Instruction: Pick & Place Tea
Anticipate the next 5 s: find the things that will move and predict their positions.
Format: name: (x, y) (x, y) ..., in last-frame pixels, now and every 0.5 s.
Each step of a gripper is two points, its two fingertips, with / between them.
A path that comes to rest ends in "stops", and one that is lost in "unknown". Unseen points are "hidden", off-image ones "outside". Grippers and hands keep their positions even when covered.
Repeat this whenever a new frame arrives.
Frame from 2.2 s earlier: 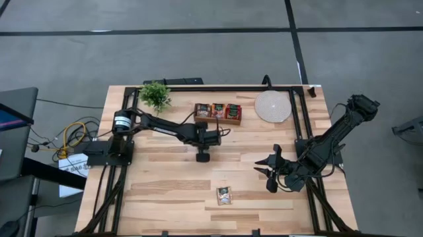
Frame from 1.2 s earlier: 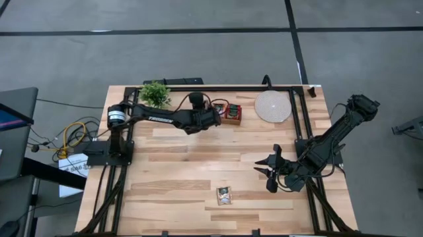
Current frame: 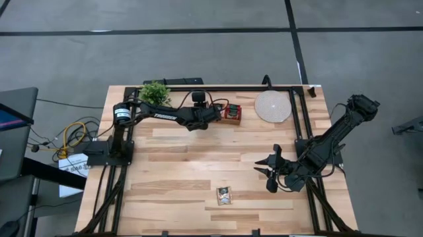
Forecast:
beige tea packet: (224, 196) (224, 196) (224, 196) (224, 196) (224, 196) (224, 196) (224, 196) (224, 196) (224, 196) (222, 194) (217, 186)
robot's left gripper: (202, 104)/(202, 104) (203, 105)/(203, 105) (202, 101)/(202, 106) (200, 99)/(201, 104) (204, 138)/(204, 144) (216, 168)/(215, 175) (217, 178)/(217, 185) (204, 158)/(204, 165) (188, 156)/(189, 163) stops
robot's right gripper: (254, 168)/(255, 163) (254, 168)/(255, 163) (254, 168)/(255, 163) (254, 168)/(255, 164) (254, 167)/(255, 163) (254, 168)/(255, 164) (254, 167)/(255, 163) (234, 185)/(234, 181) (227, 192)/(227, 188) (229, 200)/(229, 195) (221, 192)/(221, 188)

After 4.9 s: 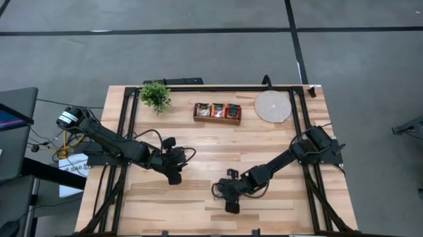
beige tea packet: (220, 191) (210, 172) (208, 167) (208, 167) (208, 167) (208, 167) (209, 166) (209, 165) (209, 163) (201, 160) (199, 153)
robot's left gripper: (186, 157)/(188, 163) (187, 157)/(188, 164) (190, 158)/(191, 164) (203, 156)/(204, 162) (202, 154)/(203, 160) (202, 155)/(204, 163) (200, 155)/(201, 163) (200, 155)/(201, 163) (197, 158)/(197, 161) (195, 157)/(195, 157) (193, 151)/(193, 151)
robot's right gripper: (223, 196)/(223, 192) (210, 171)/(210, 167) (215, 180)/(215, 176) (233, 189)/(233, 185) (241, 181)/(241, 176) (240, 181)/(240, 177) stops

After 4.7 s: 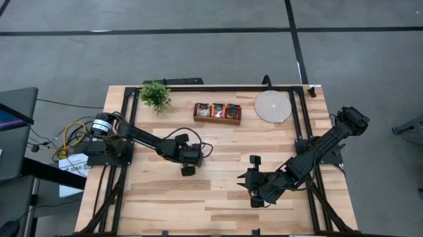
beige tea packet: (197, 159) (200, 149) hidden hidden hidden hidden hidden hidden hidden hidden hidden
robot's left gripper: (192, 155)/(192, 155) (193, 146)/(193, 146) (198, 122)/(198, 122) (200, 112)/(200, 112) (198, 109)/(198, 109) (197, 107)/(197, 107) (198, 107)/(198, 107) (198, 106)/(198, 108) (196, 99)/(196, 103) (208, 102)/(208, 107) (207, 110)/(207, 114)
robot's right gripper: (238, 183)/(238, 178) (237, 183)/(237, 178) (238, 183)/(237, 178) (242, 174)/(242, 169) (249, 172)/(248, 167) (256, 168)/(254, 163) stops

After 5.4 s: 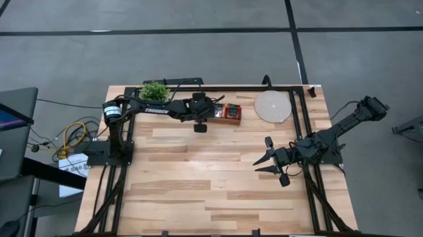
robot's left gripper: (206, 110)/(206, 114) (206, 110)/(206, 115) (204, 106)/(205, 111) (202, 102)/(203, 107) (203, 101)/(204, 106) (199, 103)/(200, 107) (198, 102)/(199, 107) (194, 98)/(196, 102) (198, 93)/(200, 98) (198, 96)/(200, 100) (193, 99)/(195, 103)

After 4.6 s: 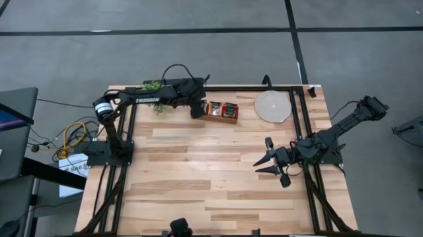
robot's left gripper: (197, 97)/(199, 101) (193, 100)/(195, 103) (193, 98)/(195, 102) (188, 103)/(190, 107) (172, 127)/(173, 132) (167, 143)/(167, 147) (169, 142)/(168, 147) (169, 141)/(169, 146) (168, 140)/(168, 145) (164, 143)/(163, 148) (164, 142)/(163, 148)
robot's right gripper: (255, 171)/(253, 166) (256, 172)/(254, 168) (256, 172)/(254, 168) (258, 171)/(256, 166) (272, 162)/(270, 157) (269, 162)/(268, 158) (277, 163)/(274, 159) (271, 156)/(269, 152) stops

